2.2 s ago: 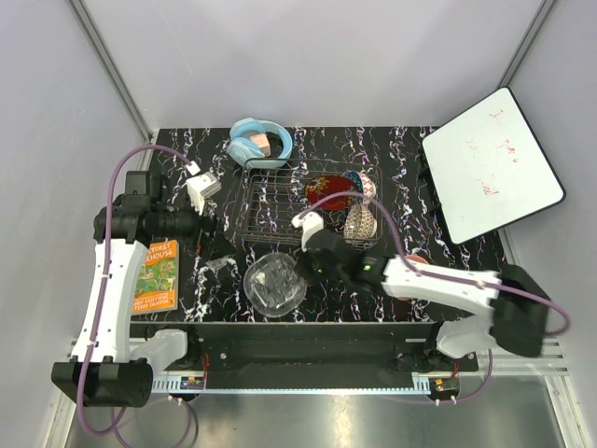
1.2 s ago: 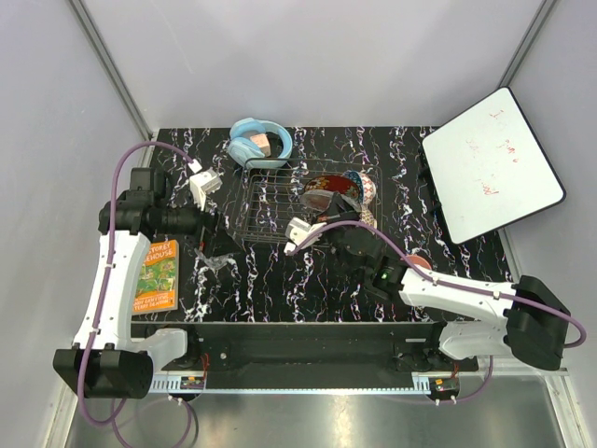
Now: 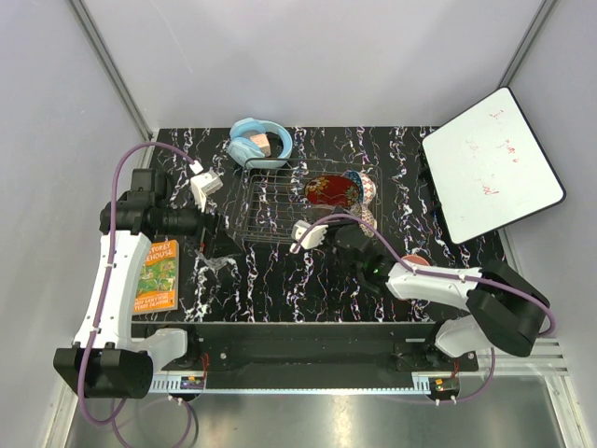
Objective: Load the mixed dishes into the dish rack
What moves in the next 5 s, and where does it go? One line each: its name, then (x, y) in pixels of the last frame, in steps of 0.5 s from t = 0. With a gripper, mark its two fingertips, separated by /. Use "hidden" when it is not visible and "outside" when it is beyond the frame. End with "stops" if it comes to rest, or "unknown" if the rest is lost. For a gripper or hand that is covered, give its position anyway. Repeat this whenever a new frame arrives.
clear glass plate: (326, 216) (326, 217) (326, 217) (326, 219) (327, 224) (328, 230) (330, 235) (332, 241) stops
wire dish rack: (310, 203) (310, 203) (310, 203) (310, 207) (309, 213) (307, 221) (309, 225) (312, 228) stops
red floral plate: (332, 192) (332, 192) (332, 192) (332, 194) (330, 199) (328, 204) (331, 208) (335, 213) stops
blue, red and white patterned bowl: (360, 188) (360, 188) (360, 188) (359, 188) (357, 191) (353, 195) (357, 199) (363, 206) stops
brown and white patterned bowl: (360, 223) (360, 223) (360, 223) (361, 224) (362, 227) (363, 229) (366, 236) (368, 243) stops
left gripper: (243, 251)/(234, 255) (244, 243)/(235, 246) (248, 227)/(240, 229) (249, 231)/(241, 234) (248, 244)/(240, 248) (247, 256)/(239, 262) (247, 258)/(239, 263) (247, 258)/(239, 263) (237, 248)/(227, 254) (217, 240)/(206, 249) (209, 247)/(199, 257)
right gripper: (338, 209)/(336, 216) (337, 215)/(335, 222) (363, 227)/(366, 232) (373, 232)/(379, 234) (374, 234)/(380, 236) (375, 236)/(381, 238) (376, 240)/(383, 242) (378, 247)/(384, 248) stops

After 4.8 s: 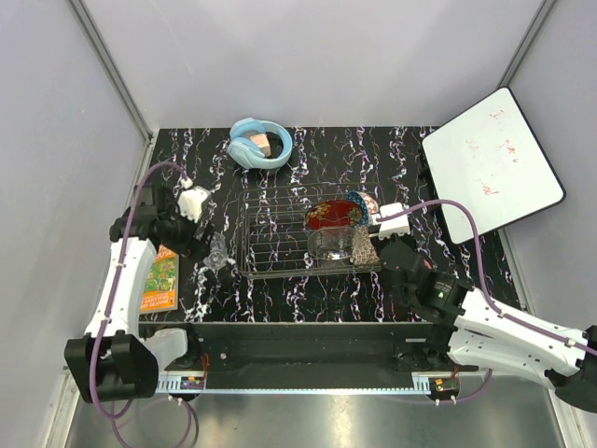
clear drinking glass: (212, 250) (212, 250) (210, 249) (211, 199) (246, 212) (253, 217) stops
left gripper: (211, 248)/(200, 260) (206, 245)/(198, 252) (203, 243)/(196, 247) (205, 190)/(200, 195) (232, 197)/(227, 206) (240, 200)/(235, 209) stops
right gripper: (377, 248)/(383, 250) (376, 248)/(384, 250) (357, 235)/(364, 253) (310, 231)/(317, 256) (287, 224)/(284, 237) (283, 225)/(278, 239) (281, 229)/(275, 247) (279, 234)/(272, 258) (278, 234)/(267, 260) (272, 221)/(258, 244) (267, 213)/(254, 232)

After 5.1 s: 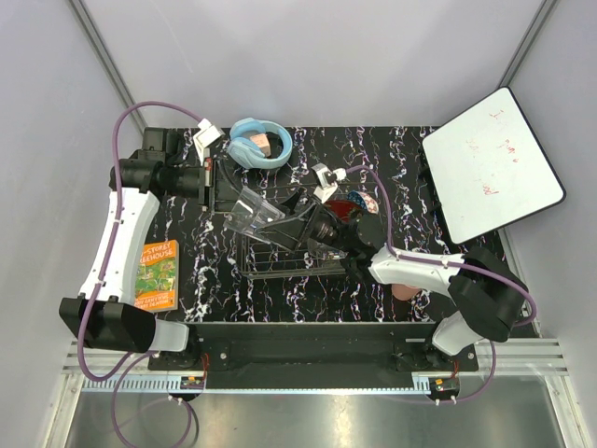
clear drinking glass: (254, 215) (253, 216) (261, 207) (252, 192) (262, 207) (270, 221) (271, 228) stops
left gripper: (242, 199)/(236, 207) (242, 196)/(235, 210) (237, 201)/(232, 208) (224, 222)/(218, 225) (219, 239)/(211, 243) (217, 246)/(209, 249) stops
right gripper: (267, 212)/(254, 231) (264, 212)/(252, 228) (269, 207)/(258, 220) (256, 192)/(246, 202) (268, 206)/(255, 213) (278, 220)/(260, 225) (283, 225)/(260, 231) (286, 225)/(256, 234) (288, 222)/(264, 234) (332, 231)/(338, 247) (366, 250)/(375, 267)

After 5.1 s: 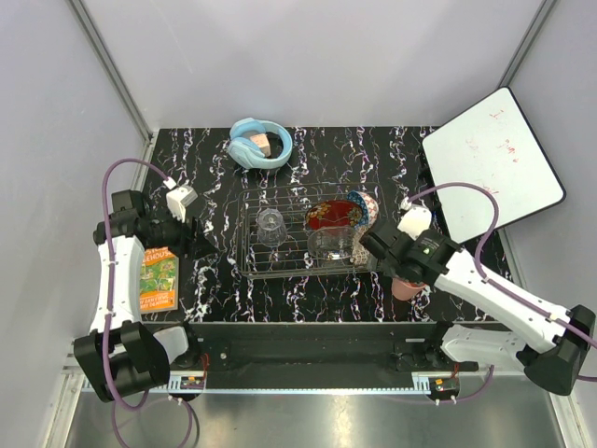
pink plastic cup: (410, 277) (411, 281) (411, 291) (375, 285) (312, 256) (266, 240) (242, 224) (236, 213) (236, 212) (241, 222) (249, 244)
left gripper: (217, 250)/(210, 254) (217, 250)/(210, 254) (217, 250)/(210, 254) (220, 242)/(213, 247) (223, 220)/(217, 224) (227, 214)/(222, 217) (231, 217)/(225, 220) (231, 217)/(226, 219) (232, 217)/(227, 218) (239, 228)/(234, 225) (250, 251)/(245, 236)
right gripper: (369, 252)/(380, 269) (380, 269)/(391, 284) (393, 283)/(398, 293) (369, 276)/(364, 284) (324, 256)/(318, 263) (283, 244)/(277, 251) (260, 228)/(254, 234) (253, 218)/(248, 223) (263, 223)/(256, 230) (304, 238)/(296, 245) (346, 232)/(339, 239)

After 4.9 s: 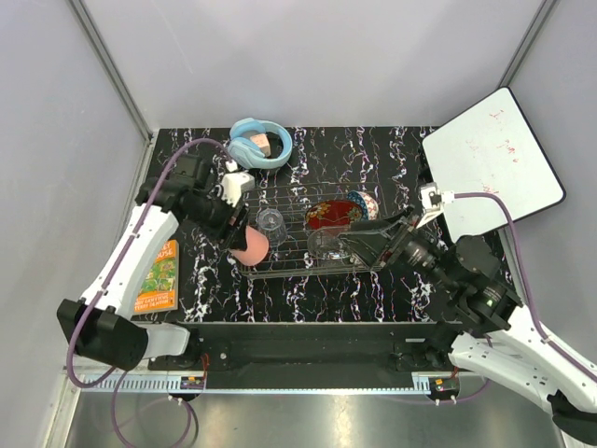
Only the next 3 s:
pink plastic cup: (245, 243) (258, 248) (264, 250) stops
left gripper: (246, 249)/(241, 235) (259, 254)/(255, 239) (266, 260)/(261, 242) (268, 265)/(261, 242) (263, 265)/(262, 240) (237, 247)/(251, 228) (214, 248)/(229, 227)
right gripper: (344, 230)/(338, 237) (350, 239)/(342, 245) (350, 243)/(341, 248) (347, 245)/(338, 249) (344, 247)/(335, 252) (341, 243)/(332, 249) (341, 242)/(334, 248)

